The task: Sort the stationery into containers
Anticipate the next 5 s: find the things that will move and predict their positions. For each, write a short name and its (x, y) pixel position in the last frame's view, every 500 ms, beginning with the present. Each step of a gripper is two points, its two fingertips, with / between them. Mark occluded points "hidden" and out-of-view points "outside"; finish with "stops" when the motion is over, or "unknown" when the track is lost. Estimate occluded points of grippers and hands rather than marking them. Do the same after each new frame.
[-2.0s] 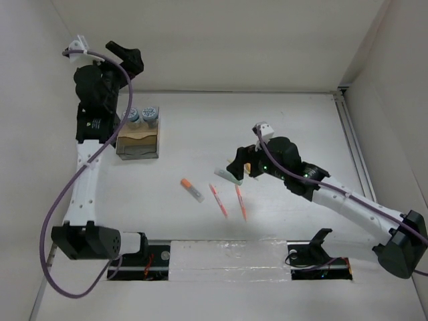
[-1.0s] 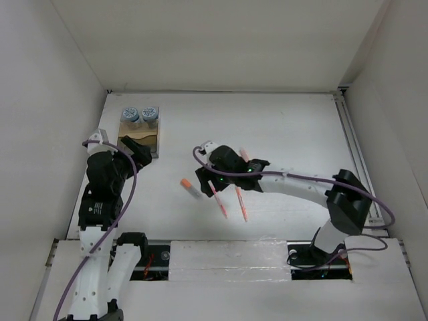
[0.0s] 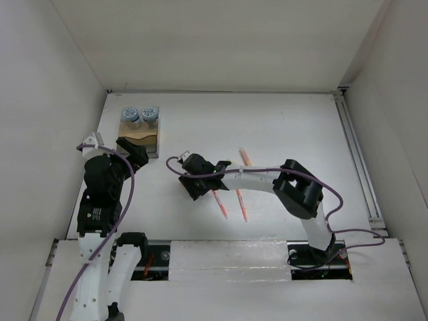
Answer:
grey highlighter with orange cap: (192, 190) (192, 190) (198, 192) (185, 174) (177, 165) (176, 165) (175, 161) (171, 154) (154, 136) (138, 124) (133, 123)
robot's left gripper: (123, 160)/(144, 146) (122, 160)/(143, 146) (130, 160)/(150, 146) (158, 162)/(170, 147) (164, 159)/(173, 148) (168, 155)/(171, 152) (171, 153)/(172, 151) (164, 145)/(165, 144) (145, 126)/(146, 124) (125, 119)/(126, 117) (123, 123)/(123, 121)
robot's right gripper: (192, 195)/(202, 187) (195, 195)/(199, 192) (202, 195)/(206, 192) (187, 174)/(192, 171) (178, 171)/(183, 168) (176, 172)/(181, 168) (172, 174)/(186, 165) (185, 170)/(205, 157) (222, 173)/(243, 161) (229, 180)/(249, 169) (227, 184)/(247, 172)

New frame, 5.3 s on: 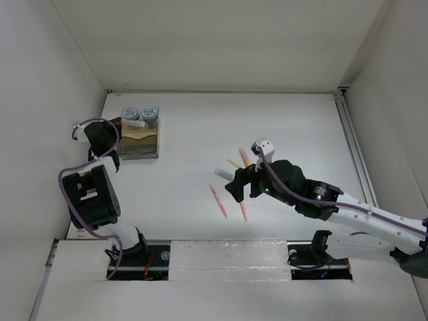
grey highlighter with orange cap: (130, 122) (134, 126) (139, 130) (143, 135) stops
green highlighter: (228, 177) (228, 177) (228, 177) (228, 177) (228, 177) (228, 177) (228, 176) (229, 175) (214, 164) (187, 152) (183, 158)
thin orange pen: (241, 203) (241, 203) (241, 203) (241, 203) (241, 203) (240, 203) (235, 206) (230, 209) (228, 211) stops
robot's left gripper: (119, 121)/(119, 118) (124, 124)/(123, 122) (126, 130)/(126, 125) (127, 132)/(127, 116) (121, 97)/(128, 75) (131, 131)/(148, 115) (137, 143)/(157, 132) (140, 144)/(160, 134) (162, 158)/(176, 148) (169, 150)/(178, 140) (172, 148)/(175, 144)
robot's right gripper: (225, 185)/(245, 173) (226, 186)/(246, 174) (227, 187)/(246, 176) (227, 186)/(247, 174) (224, 175)/(243, 164) (224, 183)/(240, 171) (224, 185)/(237, 175) (228, 181)/(233, 178) (219, 165)/(224, 163) (183, 154)/(188, 151) (184, 162)/(188, 159)

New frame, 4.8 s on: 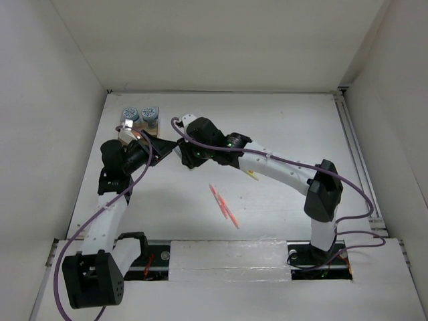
green highlighter: (183, 157) (182, 158) (179, 160) (172, 150) (147, 129) (127, 118) (130, 115) (133, 122) (137, 132) (141, 135) (141, 135)
robot's left gripper: (171, 148)/(176, 143) (171, 149)/(176, 144) (173, 146)/(173, 145) (167, 139)/(168, 138) (133, 118)/(133, 116) (113, 110)/(113, 108) (118, 111)/(118, 109) (121, 118)/(121, 116) (123, 125)/(123, 116) (108, 97)/(110, 79) (120, 119)/(134, 105)
robot's right gripper: (184, 161)/(188, 158) (182, 164)/(186, 161) (178, 166)/(182, 162) (177, 165)/(196, 152) (215, 170)/(235, 158) (231, 175)/(250, 162) (232, 175)/(252, 163) (237, 175)/(256, 162) (237, 176)/(257, 162) (231, 166)/(252, 158) (239, 156)/(257, 153)

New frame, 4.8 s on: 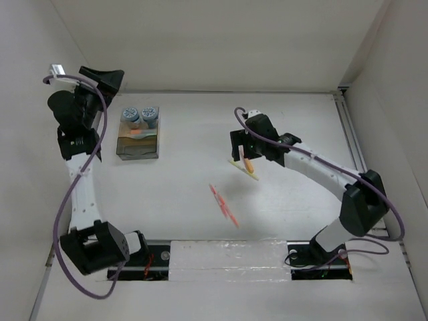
orange highlighter with pink cap: (247, 160) (247, 160) (247, 160) (249, 160) (248, 154) (184, 139) (177, 137) (172, 140) (163, 147) stops
robot's left gripper: (110, 87)/(121, 71) (127, 129)/(141, 117) (133, 133)/(146, 121) (134, 133)/(147, 122) (140, 135)/(152, 124) (153, 137)/(159, 128) (154, 135)/(159, 128) (154, 133)/(159, 128) (155, 132)/(157, 129) stops
robot's right gripper: (234, 154)/(254, 150) (240, 153)/(255, 151) (240, 159)/(252, 157) (248, 160)/(252, 160) (248, 156)/(251, 156) (181, 138)/(183, 136) (168, 141)/(170, 139) (169, 142)/(171, 142) (161, 150)/(163, 149) (157, 146)/(159, 145) (155, 145)/(163, 144)

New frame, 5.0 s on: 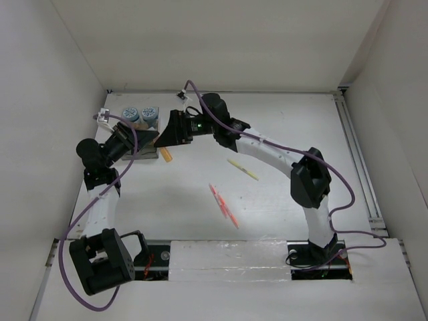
orange highlighter with pink cap: (160, 146) (145, 134) (130, 125) (133, 118) (137, 127) (142, 129) stops
robot's left gripper: (156, 132)/(157, 131) (139, 127)/(139, 124) (118, 125)/(117, 121) (122, 118)/(122, 115) (127, 127)/(126, 121) (129, 129)/(126, 109) (123, 106)/(129, 86) (140, 148)/(155, 135) (145, 150)/(160, 139) stops
robot's right gripper: (155, 145)/(164, 144) (197, 146)/(209, 147) (209, 172)/(223, 169) (207, 186)/(220, 180) (204, 190)/(218, 184) (204, 190)/(218, 184) (217, 188)/(236, 183) (236, 164)/(256, 159) (244, 173)/(260, 168) (244, 173)/(256, 169) (247, 171)/(247, 171)

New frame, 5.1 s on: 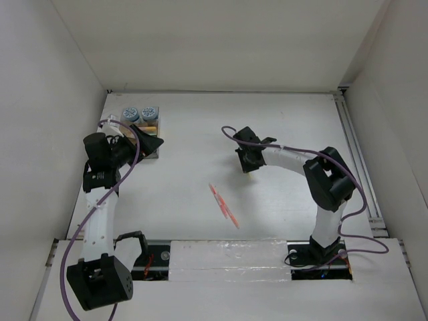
thin yellow pen: (245, 167) (197, 158) (176, 156) (172, 161) (164, 155) (151, 147) (137, 138) (131, 134) (134, 139) (133, 142) (131, 142)
robot's left gripper: (147, 150)/(162, 140) (161, 153)/(171, 144) (162, 151)/(170, 144) (163, 151)/(168, 145) (166, 149)/(167, 148) (156, 144)/(157, 143) (126, 134)/(126, 132) (117, 128)/(117, 126) (121, 135)/(121, 134) (122, 139)/(122, 137) (125, 143)/(125, 138)
robot's right gripper: (247, 171)/(247, 171) (201, 163)/(202, 163) (177, 161)/(177, 161) (175, 165)/(175, 165) (173, 166)/(173, 166) (174, 170)/(191, 159) (212, 174)/(230, 163) (217, 181)/(235, 169) (219, 182)/(236, 171) stops

